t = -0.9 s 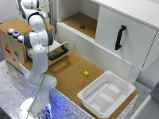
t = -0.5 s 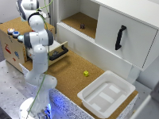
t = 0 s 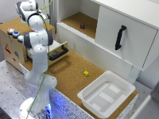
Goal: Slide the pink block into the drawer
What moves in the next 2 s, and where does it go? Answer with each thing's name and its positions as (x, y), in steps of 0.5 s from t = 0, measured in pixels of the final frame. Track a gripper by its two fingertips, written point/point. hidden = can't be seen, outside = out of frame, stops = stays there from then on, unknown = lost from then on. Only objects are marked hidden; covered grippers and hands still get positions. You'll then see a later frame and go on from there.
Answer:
gripper: (34, 25)/(33, 25) (34, 28)/(34, 28) (36, 29)/(36, 29) (38, 31)/(38, 31) (41, 33)/(41, 33)

